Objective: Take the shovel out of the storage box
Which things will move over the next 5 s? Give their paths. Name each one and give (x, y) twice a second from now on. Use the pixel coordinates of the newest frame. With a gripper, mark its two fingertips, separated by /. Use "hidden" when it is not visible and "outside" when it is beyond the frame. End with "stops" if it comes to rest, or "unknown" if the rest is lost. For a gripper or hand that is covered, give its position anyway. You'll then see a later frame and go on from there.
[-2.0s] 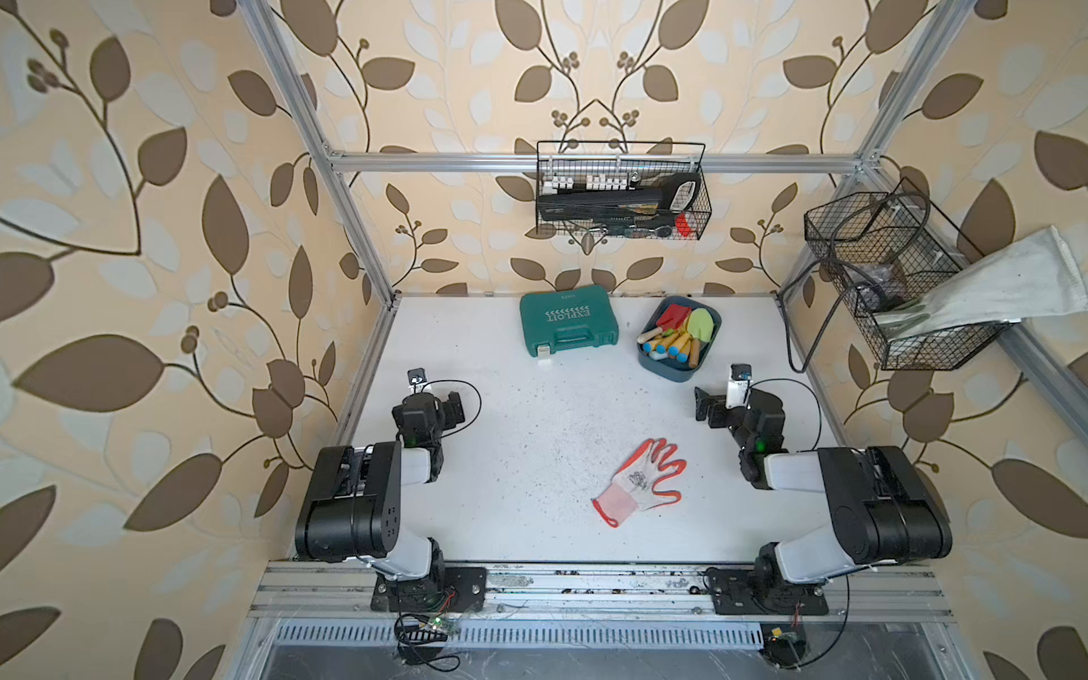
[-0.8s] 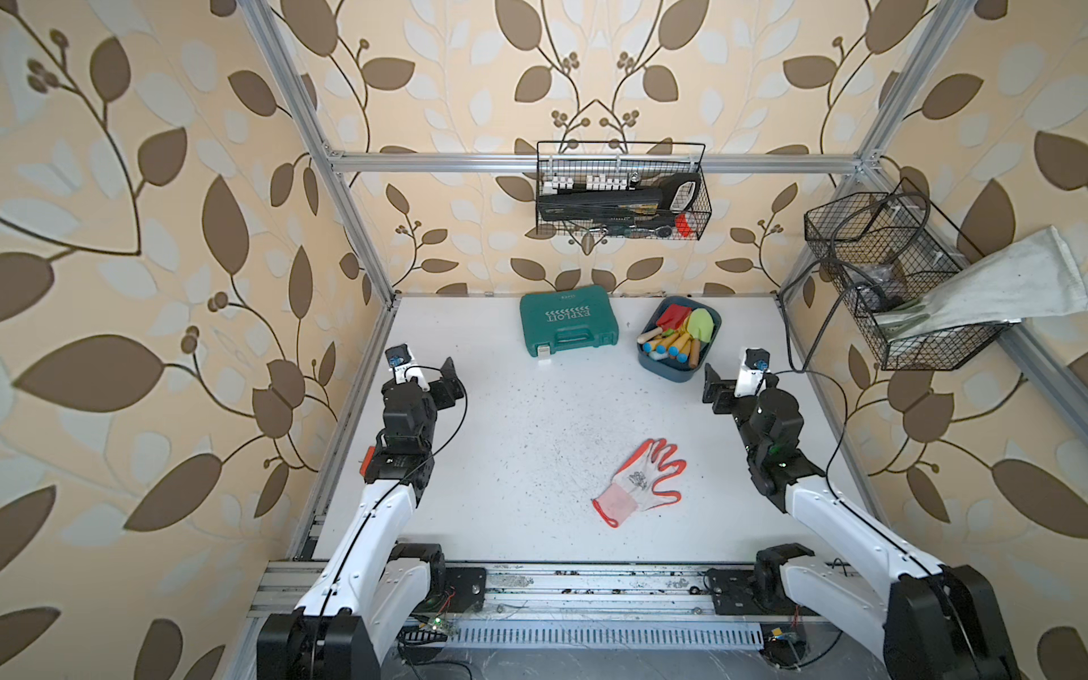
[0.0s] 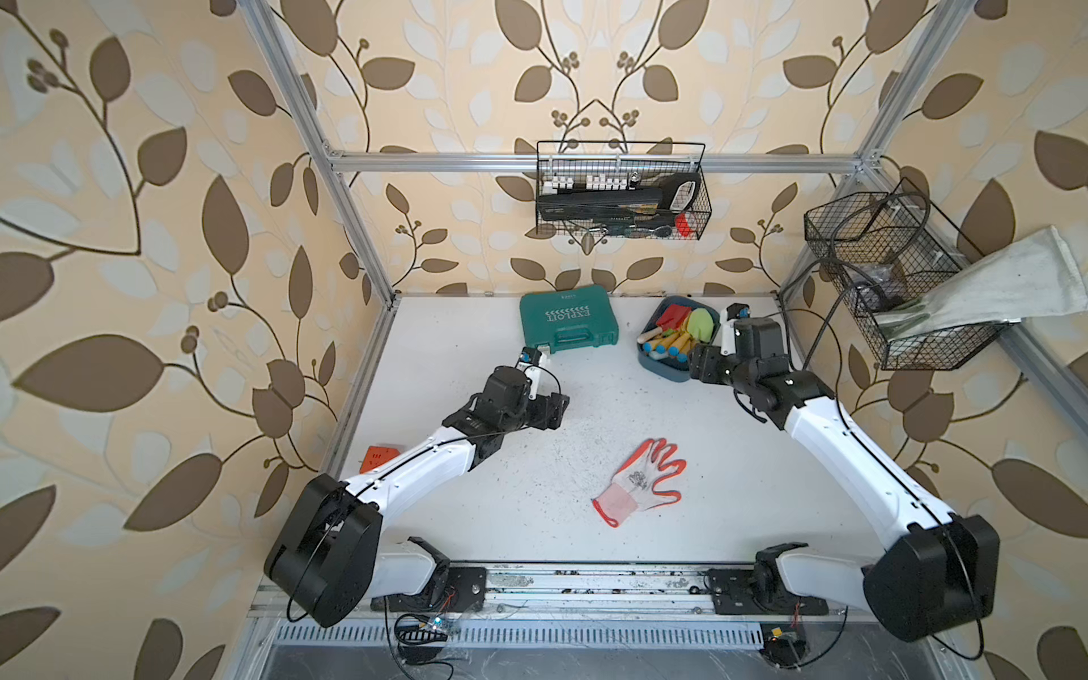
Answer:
robot's right gripper: (689, 355)/(722, 359) (676, 339)/(698, 345) (676, 331)/(695, 338) (672, 338)/(688, 344) (668, 336)/(684, 342) (669, 341)/(679, 345) (667, 341)/(679, 345) (667, 340)/(679, 345) (669, 342)/(678, 346) (675, 334)/(683, 337) (681, 336)/(687, 340)

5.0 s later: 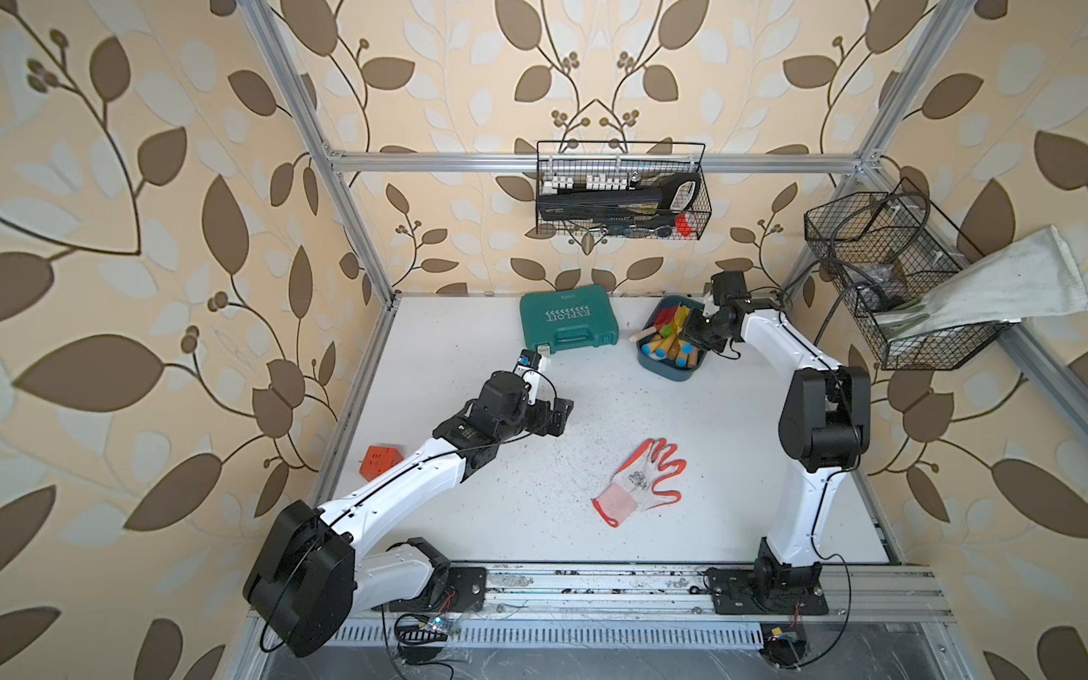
yellow shovel with blue-tipped handle: (683, 337) (683, 337) (683, 337) (683, 337) (680, 335) (679, 333) (682, 330) (685, 326) (651, 348) (615, 377) (604, 386)
robot's left gripper: (533, 394)/(571, 405) (533, 395)/(572, 405) (532, 395)/(571, 405) (532, 397)/(571, 407) (532, 397)/(571, 407) (532, 397)/(571, 407) (532, 397)/(571, 407) (532, 397)/(571, 407) (534, 389)/(572, 399) (557, 382)/(586, 391) (566, 376)/(590, 382)
robot's right gripper: (681, 336)/(687, 340) (681, 331)/(687, 335) (674, 342)/(686, 349) (671, 341)/(682, 348) (667, 344)/(677, 350) (668, 345)/(675, 349) (674, 338)/(681, 342) (676, 332)/(681, 336) (645, 367)/(652, 368) (614, 401)/(621, 399) (604, 411)/(612, 408)

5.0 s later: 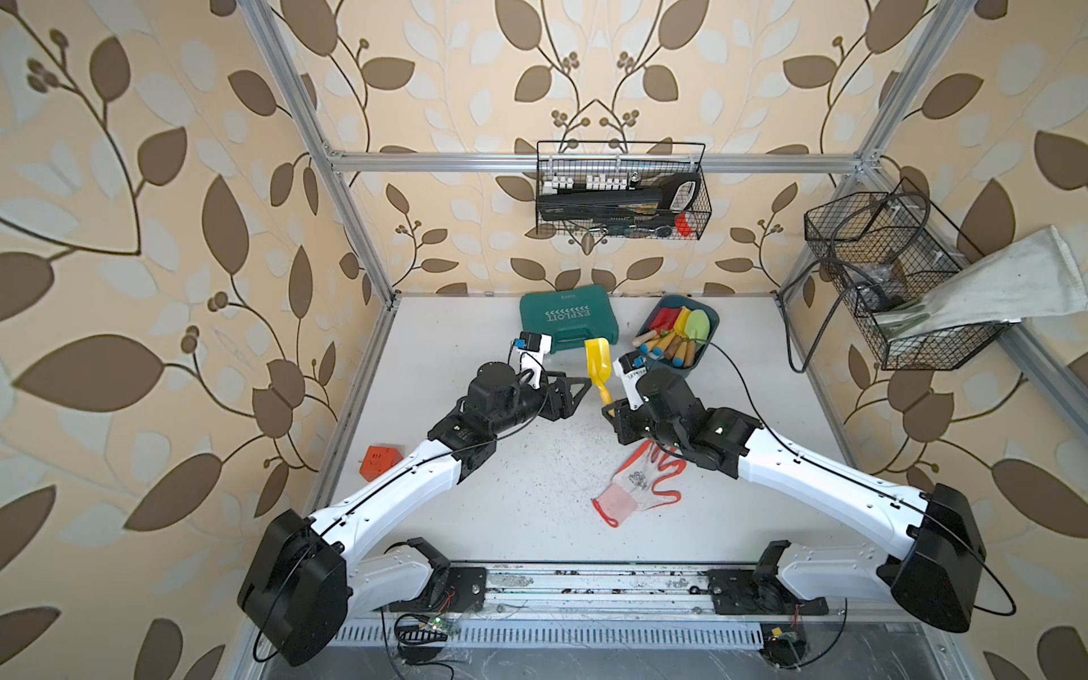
yellow shovel with blue-tipped handle: (604, 386) (588, 389) (581, 388) (519, 388) (478, 405) (473, 407) (471, 409) (470, 410) (469, 410) hidden hidden
robot's left gripper: (566, 376)/(590, 382) (571, 373)/(585, 375) (572, 367)/(575, 367) (506, 364)/(509, 364) (470, 382)/(474, 382) (466, 385)/(469, 384) (463, 387)/(468, 386) (456, 387)/(468, 385) (494, 357)/(513, 362) (533, 378)/(551, 384) (538, 383)/(555, 388)
robot's right gripper: (604, 411)/(612, 408) (593, 419)/(601, 415) (577, 424)/(601, 412) (605, 401)/(633, 392) (617, 400)/(643, 394) (617, 401)/(643, 396) (617, 402)/(644, 397) (619, 401)/(646, 397) (638, 387)/(666, 387) (656, 345)/(674, 354) (646, 339)/(659, 351)

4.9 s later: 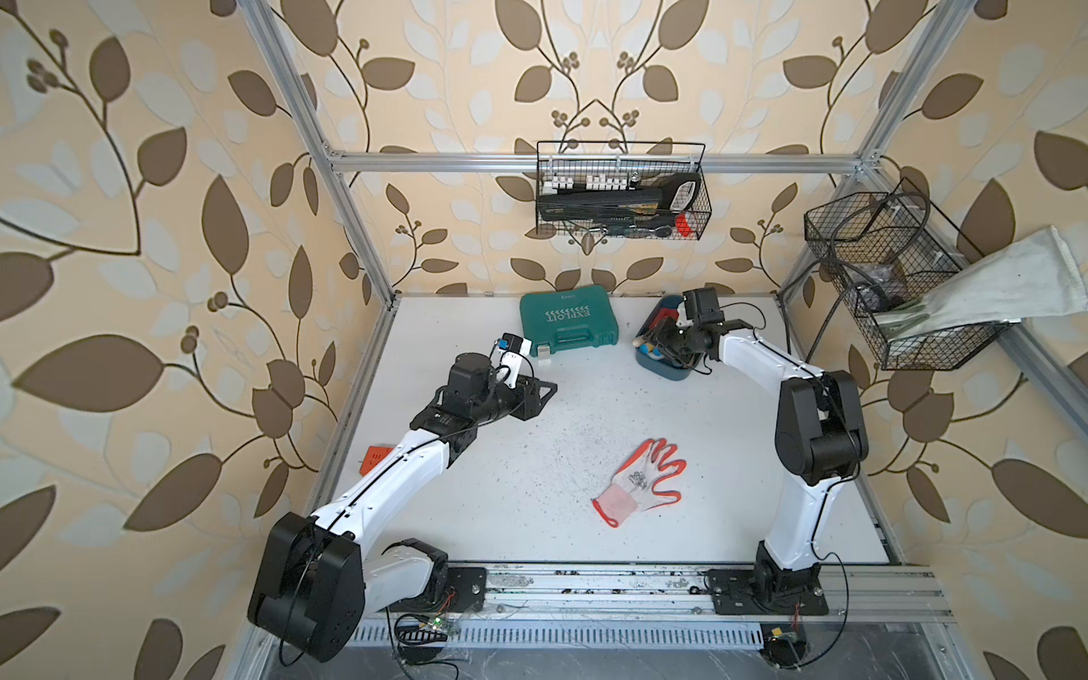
red shovel with wooden handle: (658, 325) (656, 325) (656, 325) (652, 317) (650, 298) (607, 306) (589, 328) (576, 330) (565, 322) (561, 321) (555, 324)
robot's left gripper: (538, 382)/(555, 387) (537, 387)/(555, 392) (538, 388)/(555, 392) (539, 389)/(556, 393) (538, 384)/(555, 387) (526, 374)/(548, 383) (527, 374)/(550, 384) (547, 372)/(564, 383) (562, 378)/(573, 392) (573, 376)/(581, 388) (581, 374)/(585, 381)
robot's right gripper: (645, 337)/(659, 348) (648, 333)/(657, 344) (643, 330)/(650, 340) (644, 329)/(646, 332) (648, 314)/(651, 318) (610, 328)/(615, 328) (597, 358)/(601, 357) (586, 359)/(590, 358) (572, 353)/(574, 353) stops

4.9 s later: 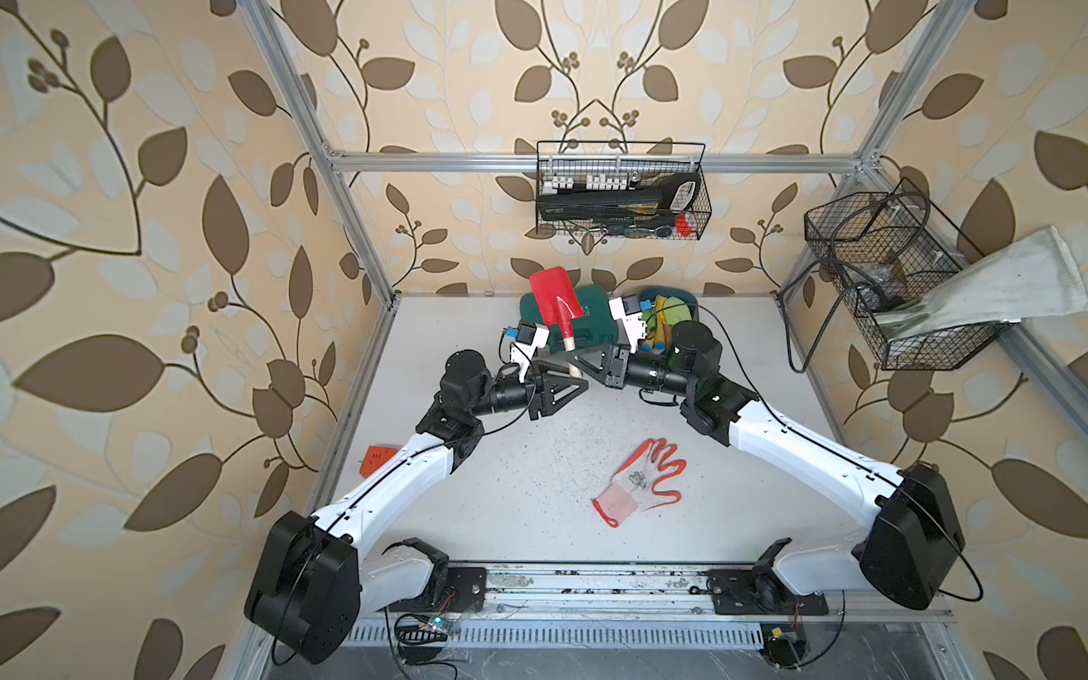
red shovel with wooden handle: (559, 323) (538, 330) (517, 336) (503, 352) (498, 382) (498, 391) stops
robot's left gripper: (580, 374)/(586, 383) (577, 374)/(582, 378) (549, 382)/(557, 384) (504, 414)/(512, 411) (504, 430)/(512, 427) (504, 435)/(512, 432) (498, 434)/(507, 430) (491, 432)/(506, 425) (506, 399)/(527, 399) (514, 392)/(535, 395) (516, 392)/(537, 395)
robot's right gripper: (568, 356)/(570, 356) (567, 357)/(575, 355) (596, 371)/(615, 368) (610, 392)/(632, 389) (617, 389)/(638, 387) (618, 387)/(640, 386) (622, 387)/(645, 386) (628, 386)/(653, 385) (650, 373)/(678, 375) (670, 323)/(692, 329) (670, 342)/(690, 346)

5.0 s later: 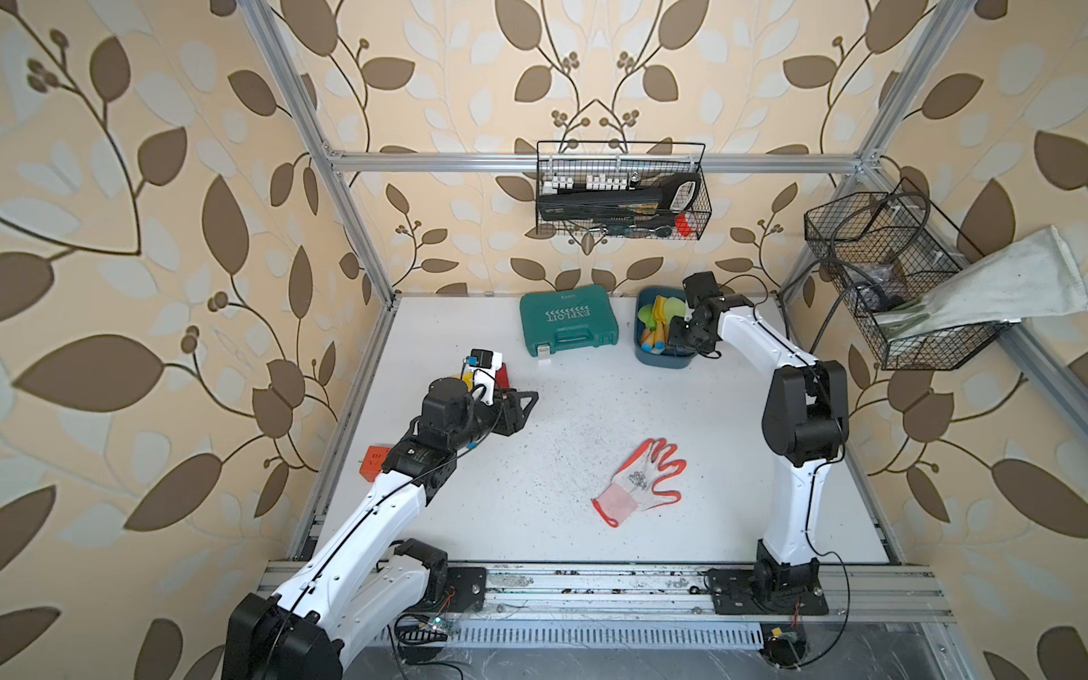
robot's right gripper: (670, 342)/(690, 346) (673, 345)/(691, 349) (672, 348)/(683, 351) (677, 342)/(686, 344) (680, 328)/(689, 330) (679, 331)/(688, 332) (682, 334)/(692, 335) (683, 341)/(693, 341) (687, 332)/(698, 331) (685, 358)/(696, 357) (671, 365)/(683, 363)

